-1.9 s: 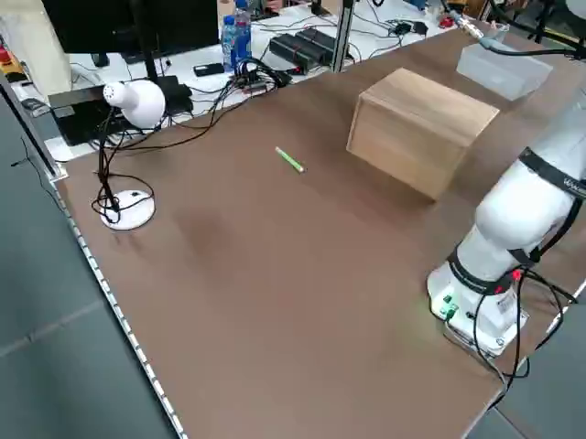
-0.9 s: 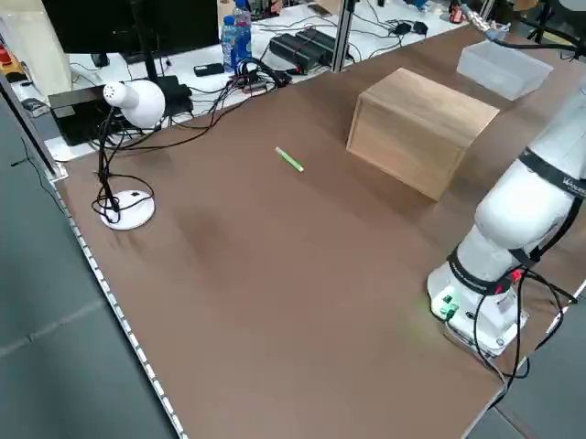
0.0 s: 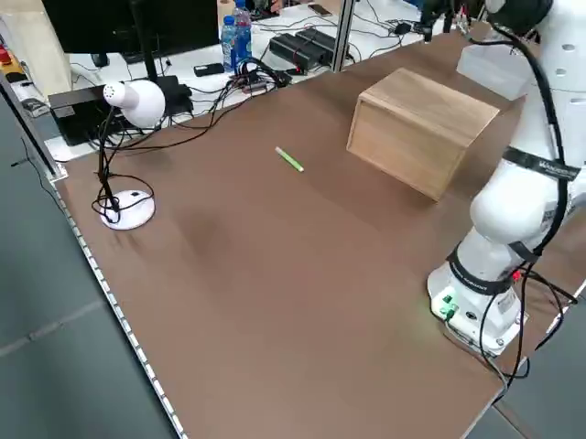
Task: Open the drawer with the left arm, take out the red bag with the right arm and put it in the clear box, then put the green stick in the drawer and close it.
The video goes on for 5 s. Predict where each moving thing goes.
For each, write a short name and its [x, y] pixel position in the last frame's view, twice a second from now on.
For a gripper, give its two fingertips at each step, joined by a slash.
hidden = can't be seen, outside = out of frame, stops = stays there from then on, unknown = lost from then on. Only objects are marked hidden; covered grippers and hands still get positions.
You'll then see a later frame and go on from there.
left gripper: [427, 42]/[447, 33] [433, 57]/[450, 51] [440, 72]/[454, 69] [447, 87]/[457, 87] [446, 89]/[455, 90] [445, 91]/[454, 93] [444, 92]/[452, 93] [443, 92]/[451, 94] [445, 92]/[452, 94] [447, 92]/[453, 94] [450, 91]/[455, 93]

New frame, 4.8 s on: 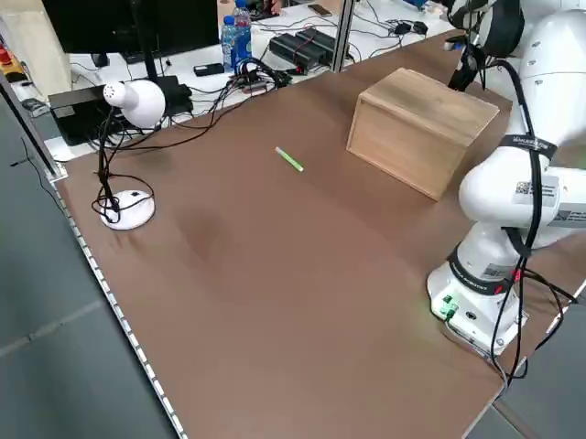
wooden drawer: [427, 113] [430, 111] [433, 109] [436, 107] [439, 105] [441, 104] stops
left gripper: [449, 91]/[454, 93] [452, 90]/[456, 92] [454, 88]/[459, 90] [456, 86]/[461, 87] [459, 83]/[463, 85] [462, 81]/[466, 83] [465, 79]/[469, 81] [461, 71]/[465, 73] [454, 59]/[458, 61] [425, 59]/[433, 59] [382, 68]/[396, 63]

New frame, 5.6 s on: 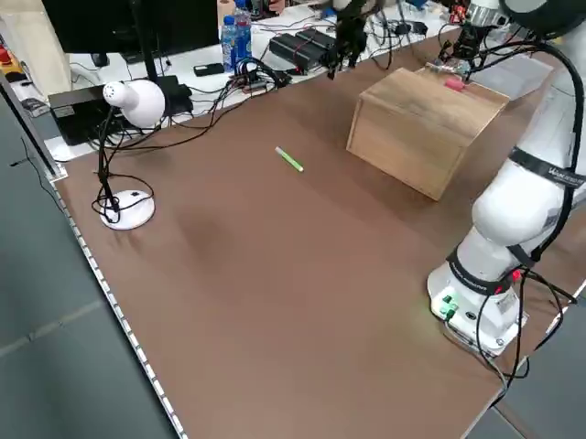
red bag: [454, 86] [454, 86] [454, 86] [454, 86] [454, 86] [465, 57] [477, 34] [493, 34] hidden hidden hidden
green stick: [289, 159] [289, 159] [289, 159] [289, 159] [289, 158] [315, 117] [346, 78] [402, 54] hidden hidden hidden
left gripper: [331, 79]/[352, 69] [315, 107]/[334, 98] [299, 136]/[316, 127] [283, 165]/[299, 156] [287, 162]/[293, 158] [313, 120]/[318, 117] [344, 82]/[350, 78] [400, 58]/[405, 54] [429, 58]/[434, 54] [440, 75]/[445, 72] [448, 87]/[454, 85]
right gripper: [448, 71]/[469, 80] [447, 77]/[468, 84] [447, 82]/[468, 89] [446, 88]/[467, 94] [449, 87]/[462, 91] [460, 54]/[472, 57] [472, 28]/[482, 30] [489, 28]/[499, 31] outside outside outside

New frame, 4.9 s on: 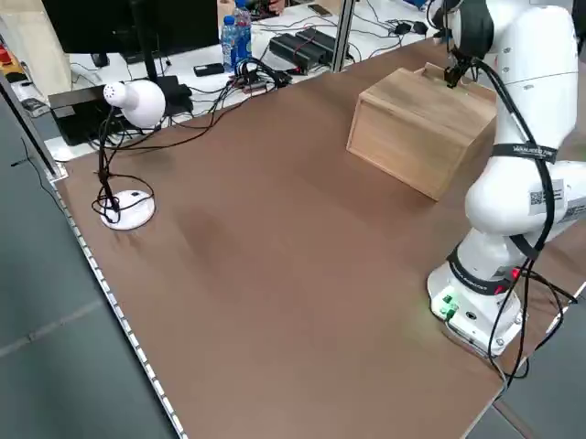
wooden drawer: [444, 102] [444, 102] [444, 102] [444, 102] [444, 102] [444, 102] [444, 102] [443, 103] [439, 105] [436, 108] [434, 109]
left gripper: [449, 88]/[453, 86] [443, 86]/[456, 81] [421, 70]/[437, 65] [394, 51]/[414, 45] [368, 36]/[392, 30] [349, 28]/[376, 23] [339, 22]/[368, 17] [331, 19]/[361, 14] [328, 22]/[358, 16] [325, 24]/[355, 18] [323, 26]/[353, 19]
right gripper: outside outside outside outside [466, 55]/[473, 54] [455, 75]/[461, 77] [460, 80]/[466, 81] [462, 83]/[468, 85] [459, 85]/[465, 87] [457, 87]/[463, 89] [455, 90]/[461, 91]

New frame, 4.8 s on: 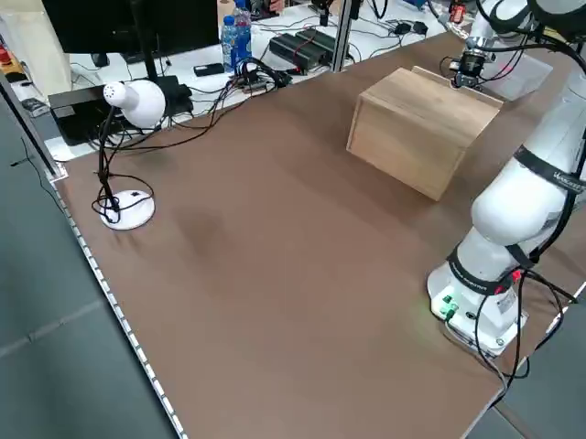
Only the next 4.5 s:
right gripper: [455, 89]/[461, 91] [454, 91]/[460, 92] [452, 93]/[459, 94] [452, 90]/[460, 92] [454, 70]/[469, 73] [456, 59]/[475, 62] outside outside outside outside

